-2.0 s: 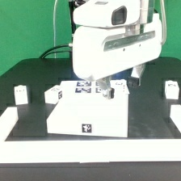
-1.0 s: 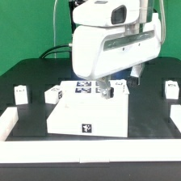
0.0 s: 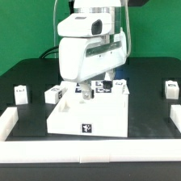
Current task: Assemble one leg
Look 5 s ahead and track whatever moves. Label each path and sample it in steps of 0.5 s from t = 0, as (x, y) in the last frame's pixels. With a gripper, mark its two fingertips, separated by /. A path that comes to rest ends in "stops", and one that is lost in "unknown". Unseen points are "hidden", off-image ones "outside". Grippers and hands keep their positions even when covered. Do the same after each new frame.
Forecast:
white square tabletop: (90, 115) (90, 115) (90, 115) (90, 115) (90, 115) (88, 115) (88, 115) (114, 119) (139, 122) (140, 123) (140, 123)
gripper: (90, 97)/(106, 89) (95, 92)/(99, 85) (94, 93)/(100, 86) (98, 104)/(101, 95) (98, 105)/(100, 99) (99, 103)/(99, 102) (99, 103)/(99, 102) (115, 106)/(115, 106) (136, 109)/(136, 108) (137, 111)/(134, 106) (138, 114)/(133, 104)

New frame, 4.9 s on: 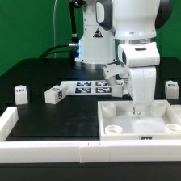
gripper: (138, 114)/(133, 104) (138, 112)/(133, 102) (138, 92)/(137, 85) (134, 92)/(142, 85) (133, 89)/(157, 85) (150, 85)/(177, 84) (154, 85)/(179, 84) (148, 84)/(173, 84) (152, 80)/(177, 81) (157, 84)/(179, 85) (156, 86)/(179, 87)

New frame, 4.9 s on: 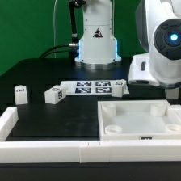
white table leg with tags: (172, 90) (168, 90) (164, 86) (163, 77) (165, 70) (167, 70) (169, 68) (170, 69) (172, 76) (174, 83) (176, 90)
gripper: (155, 86)/(179, 87) (160, 86)/(175, 87) (162, 86)/(173, 87) (157, 70)/(169, 70) (161, 69)/(173, 69) (160, 68)/(173, 67) (161, 64)/(175, 62) (162, 65)/(176, 63) (164, 76)/(178, 74) (163, 78)/(177, 76) (166, 85)/outside

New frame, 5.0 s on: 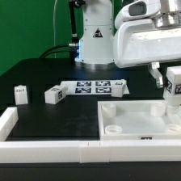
white table leg with tags: (176, 90) (175, 96) (176, 102) (176, 108) (175, 112) stops
gripper: (166, 85)/outside (166, 92)/(179, 90) (167, 99)/outside (166, 103)/outside (164, 108)/(179, 106) (160, 108)/outside (155, 109)/outside (158, 96)/outside (153, 103)/outside (155, 102)/outside (163, 101)/outside

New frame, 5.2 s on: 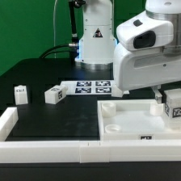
gripper: (165, 101)/(179, 97) (165, 99)/outside (171, 98)/outside (170, 96)/outside (160, 102)/outside (159, 110)/outside (165, 108)/outside (167, 106)/outside (169, 104)/outside (168, 103)/outside (160, 106)/outside

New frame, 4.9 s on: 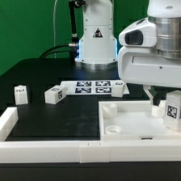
gripper: (160, 105)/outside (164, 112)/outside (167, 112)/outside (167, 111)/outside (167, 109)/outside (168, 108)/outside (160, 107)/outside (162, 112)/outside (158, 117)/outside (166, 114)/(179, 110) (168, 112)/outside

